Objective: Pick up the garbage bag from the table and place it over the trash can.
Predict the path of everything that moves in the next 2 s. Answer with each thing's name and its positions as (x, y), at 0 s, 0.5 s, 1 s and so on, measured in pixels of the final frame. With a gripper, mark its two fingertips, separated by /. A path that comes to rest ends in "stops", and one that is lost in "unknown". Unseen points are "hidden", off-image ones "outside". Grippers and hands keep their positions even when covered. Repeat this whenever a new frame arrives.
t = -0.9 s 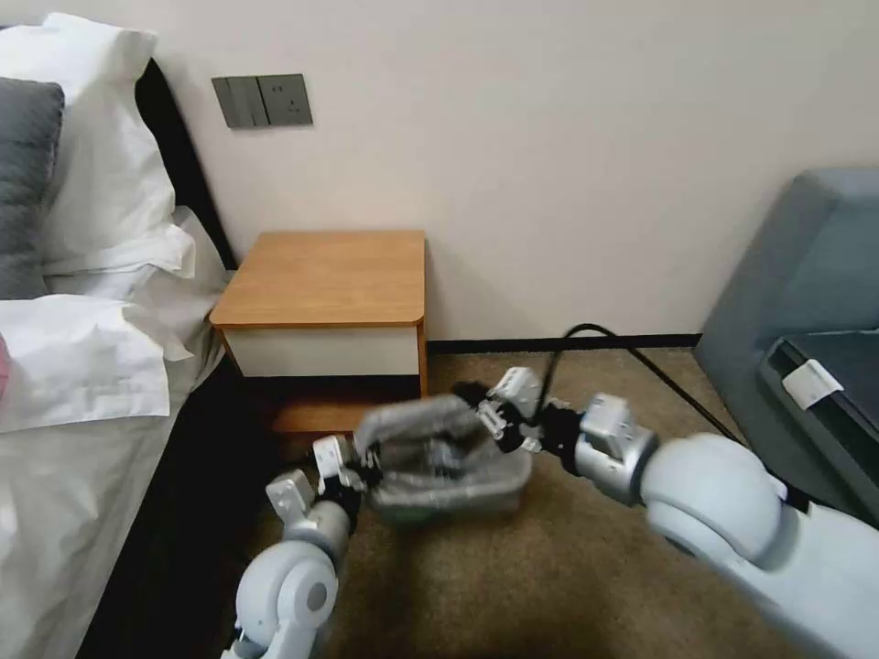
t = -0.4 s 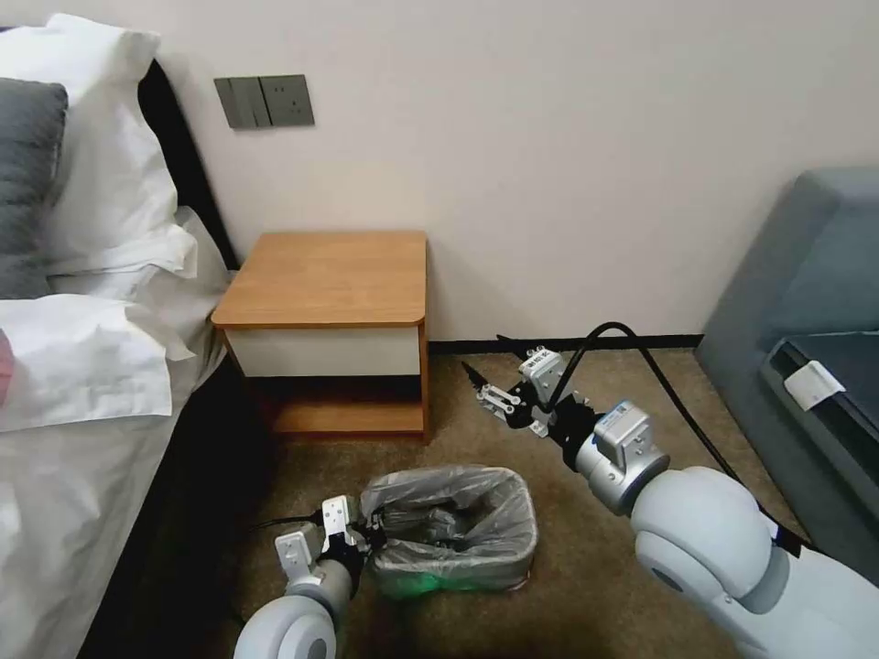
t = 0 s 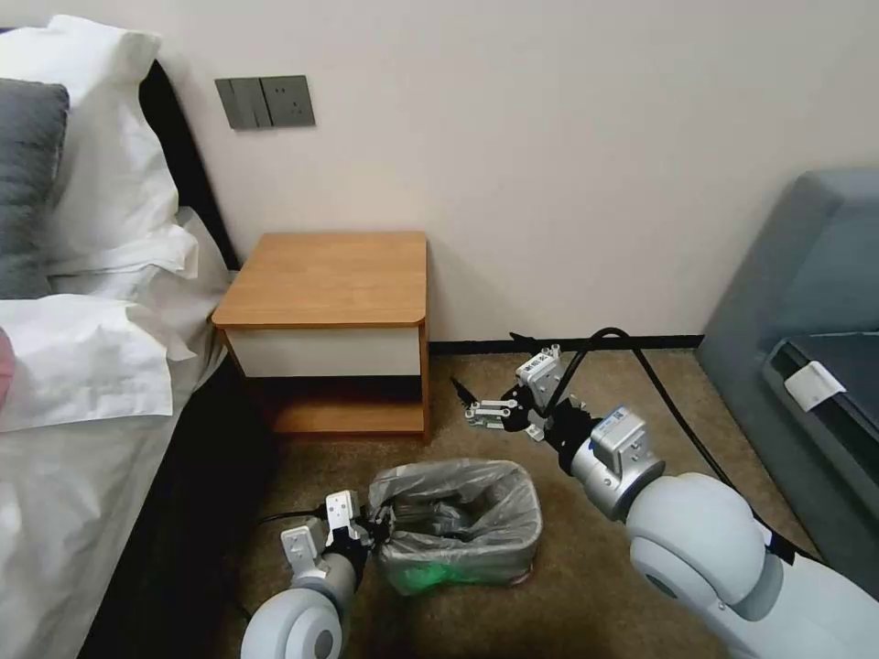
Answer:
robot's left gripper: (376, 509)/(396, 503) (356, 496)/(405, 485) (309, 445)/(370, 440) (202, 489)/(278, 479) (205, 489)/(280, 479)
robot's right gripper: (512, 338)/(453, 381) (515, 347)/(454, 388) (598, 388)/(531, 405) (675, 462)/(592, 465) (674, 461)/(591, 463)

